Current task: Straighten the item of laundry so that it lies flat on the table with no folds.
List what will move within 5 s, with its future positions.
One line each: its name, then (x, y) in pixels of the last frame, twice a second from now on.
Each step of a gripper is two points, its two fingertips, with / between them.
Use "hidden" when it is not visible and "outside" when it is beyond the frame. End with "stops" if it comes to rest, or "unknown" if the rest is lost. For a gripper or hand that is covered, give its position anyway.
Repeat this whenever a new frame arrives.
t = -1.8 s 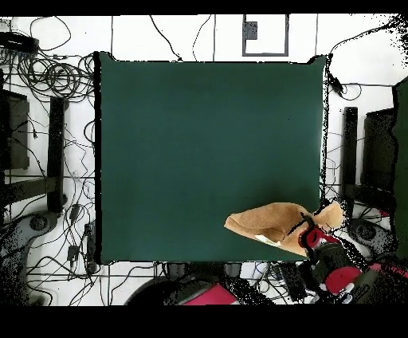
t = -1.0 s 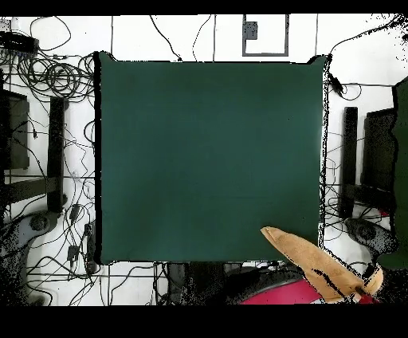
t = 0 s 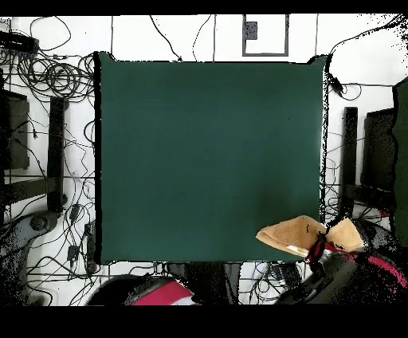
tan towel: (309, 237) (301, 221) (300, 219) (299, 218) (296, 215) (293, 212) (294, 207) (294, 205) (293, 204) (291, 204) (289, 198)
black two-finger gripper: (319, 235)/(323, 235) (306, 213)/(310, 215) (308, 211)/(312, 212) (306, 207)/(310, 209) (292, 202)/(295, 204) (279, 198)/(283, 200) (282, 191)/(286, 193) (285, 187)/(288, 189) (283, 188)/(287, 189) (277, 189)/(281, 191) (273, 180)/(276, 182)

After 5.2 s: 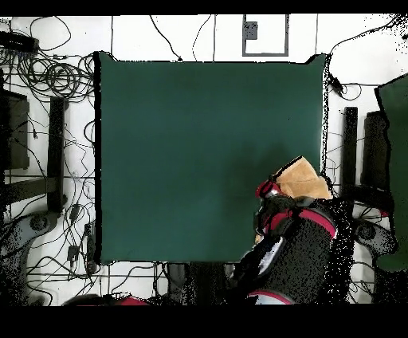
tan towel: (288, 195) (285, 185) (279, 177) (277, 172) (273, 165) stops
black two-finger gripper: (270, 175)/(274, 177) (263, 161)/(267, 163) (258, 152)/(262, 153) (256, 149)/(265, 152) (255, 149)/(265, 153) (250, 153)/(260, 161) (245, 165)/(256, 171) (248, 167)/(259, 172) (256, 161)/(267, 167) (257, 164)/(271, 167) (254, 170)/(268, 171)

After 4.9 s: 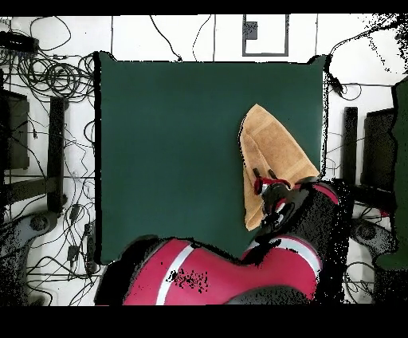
black two-finger gripper: (255, 168)/(270, 170) (249, 175)/(263, 174) (247, 177)/(261, 177) (247, 178)/(260, 177) (246, 182)/(255, 179) (246, 182)/(254, 179) (247, 180)/(254, 178) (245, 179)/(252, 178) (242, 177)/(250, 177) (243, 160)/(257, 163) (254, 140)/(266, 147)

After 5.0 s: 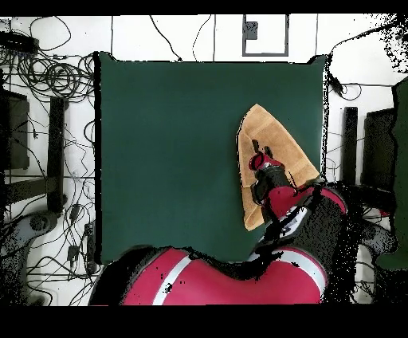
black two-finger gripper: (254, 140)/(266, 147) (258, 144)/(274, 147) (256, 165)/(272, 164) (250, 182)/(265, 179) (244, 188)/(259, 184) (240, 184)/(256, 182) (248, 157)/(262, 162) (259, 141)/(276, 144) (258, 149)/(276, 148) (247, 157)/(263, 153) (244, 157)/(259, 153)

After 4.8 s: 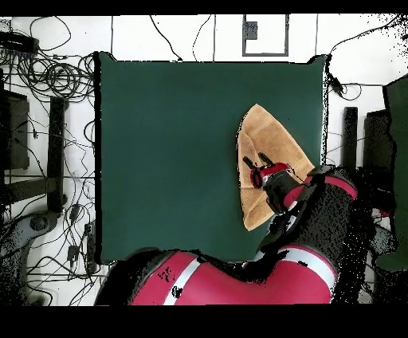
black two-finger gripper: (244, 157)/(260, 153) (243, 156)/(258, 153) (240, 161)/(254, 158) (237, 170)/(249, 167) (238, 169)/(251, 167) (249, 156)/(263, 154) (252, 153)/(267, 148) (247, 162)/(261, 156) (243, 171)/(256, 165) (245, 173)/(257, 168) (245, 177)/(256, 174)

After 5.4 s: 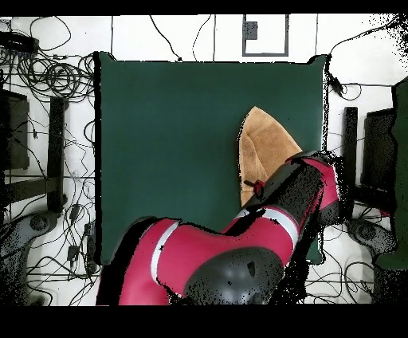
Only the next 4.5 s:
black two-finger gripper: (245, 182)/(249, 181) (242, 183)/(246, 183) (242, 183)/(245, 182) (243, 181)/(246, 180) (242, 180)/(245, 180) (242, 180)/(245, 180) (241, 180)/(245, 180) (240, 180)/(243, 179) (239, 177)/(242, 176) (238, 175)/(241, 174)

